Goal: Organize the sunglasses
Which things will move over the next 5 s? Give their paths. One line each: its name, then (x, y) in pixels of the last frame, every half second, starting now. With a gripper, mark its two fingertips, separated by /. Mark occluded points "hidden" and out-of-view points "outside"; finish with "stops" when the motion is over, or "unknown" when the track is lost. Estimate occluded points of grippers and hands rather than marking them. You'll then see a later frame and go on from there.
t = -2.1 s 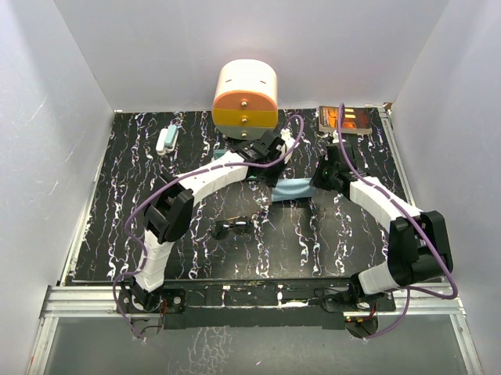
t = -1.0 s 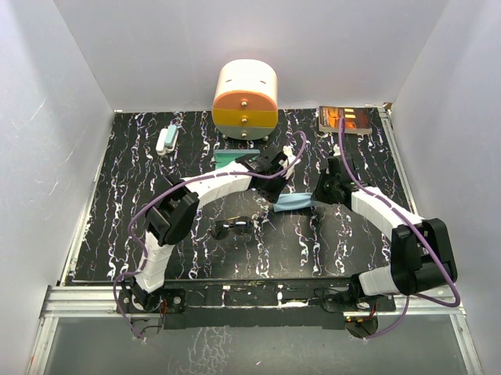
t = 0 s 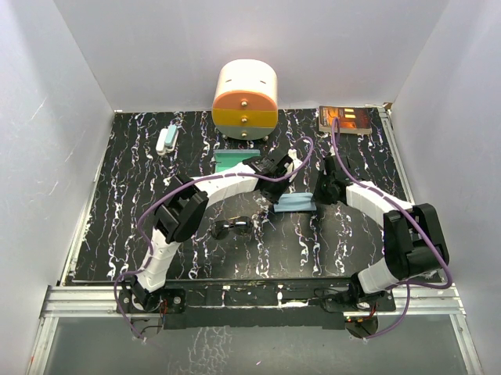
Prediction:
robot's left gripper: (276, 201)/(276, 201) (276, 198)/(276, 199) (275, 198)/(276, 200) (270, 195)/(277, 200) (263, 191)/(275, 201) (267, 186)/(280, 196) (271, 185)/(284, 195) (270, 188)/(283, 198) (271, 187)/(284, 196) (270, 191)/(283, 200) (277, 196)/(279, 197)

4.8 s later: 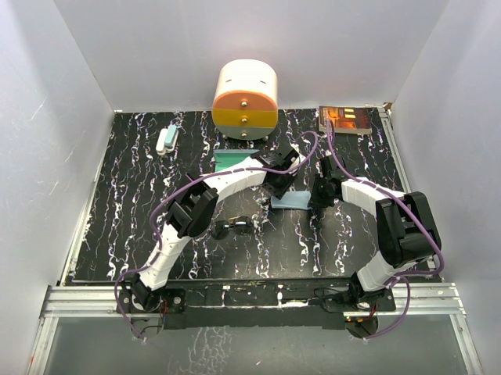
light blue cleaning cloth: (292, 200) (292, 200) (285, 198) (279, 193) (274, 186) (266, 179) (255, 172) (245, 168) (241, 167) stops
robot's left gripper: (275, 194)/(280, 197) (279, 197)/(279, 197) (273, 194)/(273, 194) (269, 190)/(269, 190) (266, 181)/(266, 181) (257, 171)/(257, 171) (247, 162)/(247, 162) (234, 162)/(234, 163) (228, 159)/(229, 160) stops
robot's right gripper: (310, 205)/(311, 205) (309, 205)/(311, 205) (303, 200)/(304, 200) (297, 196)/(298, 197) (290, 185)/(291, 186) (283, 181)/(285, 181) (270, 172)/(271, 173) (260, 172)/(261, 172) (257, 171)/(258, 171) stops

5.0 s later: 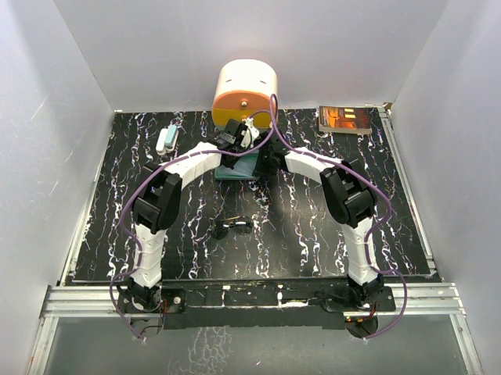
robot's left gripper: (225, 160)/(226, 160) (225, 161)/(226, 162) (224, 165)/(225, 166) (225, 163)/(226, 164) (224, 162)/(227, 165) (223, 161)/(228, 165) (221, 166)/(226, 170) (221, 167)/(226, 171) (221, 168)/(225, 171) (206, 164)/(217, 173) (225, 192)/(233, 206)
robot's right gripper: (255, 174)/(256, 174) (255, 173)/(256, 174) (256, 173)/(257, 174) (255, 170)/(256, 171) (254, 171)/(256, 171) (253, 172)/(258, 174) (255, 175)/(260, 177) (255, 171)/(265, 174) (263, 177)/(268, 179) (264, 187)/(273, 189) (276, 209)/(290, 212)

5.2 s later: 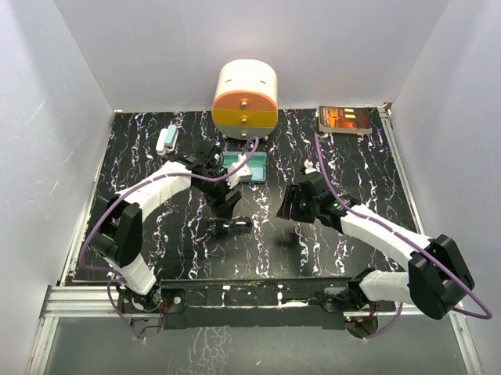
dark sunglasses: (233, 227) (233, 227) (233, 227) (233, 227) (233, 227) (234, 224) (236, 212) (238, 192) (241, 175) (242, 172) (243, 171)
robot's left gripper: (225, 203)/(232, 218) (232, 213)/(235, 228) (233, 212)/(236, 228) (230, 218)/(233, 232) (232, 221)/(233, 227) (235, 223)/(235, 224) (238, 212)/(238, 213) (239, 189)/(239, 190) (243, 171)/(243, 172) stops

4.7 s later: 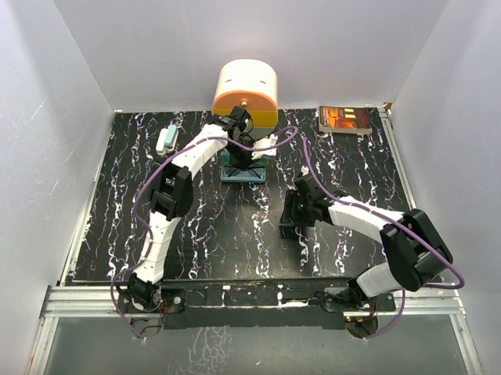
robot's left gripper: (245, 169)/(245, 170) (243, 171)/(243, 172) (245, 172)/(245, 174) (246, 169)/(246, 170) (243, 166)/(243, 167) (244, 173)/(244, 174) (245, 176)/(245, 177) (246, 176)/(245, 178) (245, 175)/(245, 182) (243, 176)/(244, 185) (242, 171)/(244, 191)

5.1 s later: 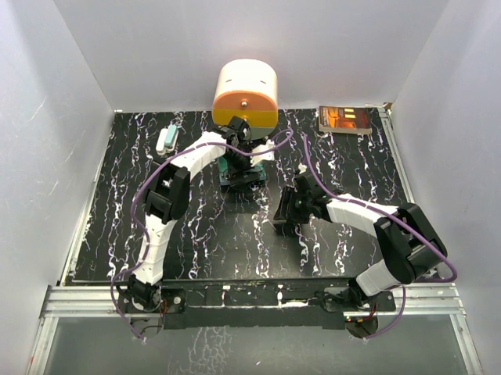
robot's left gripper: (242, 170)/(244, 191) (241, 170)/(244, 192) (239, 174)/(243, 197) (239, 174)/(243, 197) (239, 174)/(244, 197) (239, 175)/(244, 197) (240, 175)/(245, 198) (240, 175)/(245, 198) (240, 173)/(246, 196) (237, 166)/(245, 189) (233, 164)/(241, 187)
robot's right gripper: (275, 218)/(287, 220) (275, 217)/(286, 220) (282, 203)/(283, 203) (270, 191)/(271, 192) (257, 190)/(258, 190) (259, 184)/(259, 184) (259, 181)/(260, 181) stops

